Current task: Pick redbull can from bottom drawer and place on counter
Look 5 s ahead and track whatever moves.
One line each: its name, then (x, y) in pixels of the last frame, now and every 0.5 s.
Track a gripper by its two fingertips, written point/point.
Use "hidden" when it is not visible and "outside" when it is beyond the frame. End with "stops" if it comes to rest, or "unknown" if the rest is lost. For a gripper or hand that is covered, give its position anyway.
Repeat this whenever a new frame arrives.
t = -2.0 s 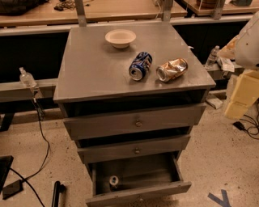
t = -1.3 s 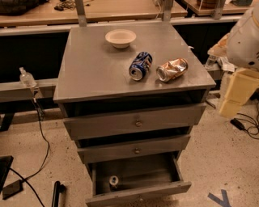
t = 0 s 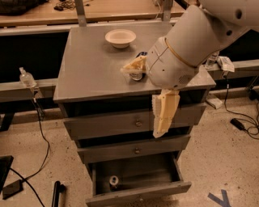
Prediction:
robot gripper: (121, 70)/(156, 137) (122, 76)/(158, 137) (120, 92)/(161, 141) (121, 111)/(161, 157) (123, 131)/(162, 176) (123, 132)/(160, 177) (125, 142)/(159, 184) (120, 150)/(154, 187) (117, 153)/(151, 188) (116, 153)/(145, 189) (112, 157)/(137, 193)

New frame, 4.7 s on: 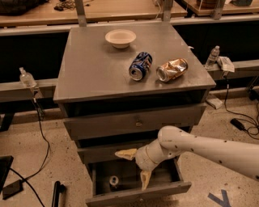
robot gripper: (115, 154)/(143, 190) (111, 158)/(134, 195) (110, 161)/(131, 197) (113, 164)/(131, 200) (116, 167)/(129, 204) (118, 169)/(129, 205) (119, 167)/(126, 205) (121, 165)/(122, 204) (121, 165)/(121, 203) (120, 166)/(118, 204) (119, 167)/(116, 204)

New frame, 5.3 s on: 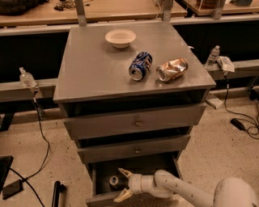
slim Red Bull can: (115, 184) (115, 184) (115, 184) (115, 184) (115, 184) (114, 183) (114, 183) (113, 184) (114, 185) (110, 186) (110, 182)
robot gripper: (119, 169)/(115, 201) (119, 170)/(114, 199) (118, 170)/(113, 197) (118, 169)/(113, 195) (119, 167)/(113, 193) (116, 171)/(112, 189) (113, 175)/(112, 185) (113, 176)/(112, 187) (114, 176)/(113, 189) (110, 176)/(110, 190) (110, 171)/(109, 185)

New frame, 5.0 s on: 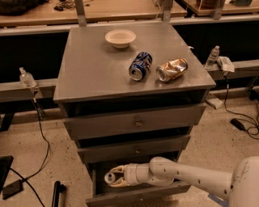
slim Red Bull can: (110, 182) (111, 183) (115, 180) (131, 174) (134, 166) (134, 158) (133, 152) (132, 147) (130, 138) (122, 121) (115, 107)
robot gripper: (110, 171)/(109, 185) (110, 172)/(110, 186) (114, 170)/(114, 184) (131, 164)/(129, 178) (135, 155)/(133, 170) (134, 147)/(133, 162) (133, 139)/(133, 156) (130, 135)/(132, 152) (127, 125)/(130, 142) (120, 105)/(123, 123) (113, 89)/(117, 107)

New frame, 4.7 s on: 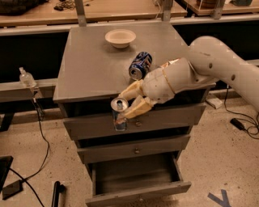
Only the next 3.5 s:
slim Red Bull can: (120, 114) (113, 103) (107, 90) (105, 78) (106, 71) stops
robot gripper: (117, 97)/(121, 116) (111, 84)/(114, 103) (105, 70)/(109, 89) (103, 59)/(106, 76) (105, 53)/(108, 68) (105, 51)/(107, 68) stops

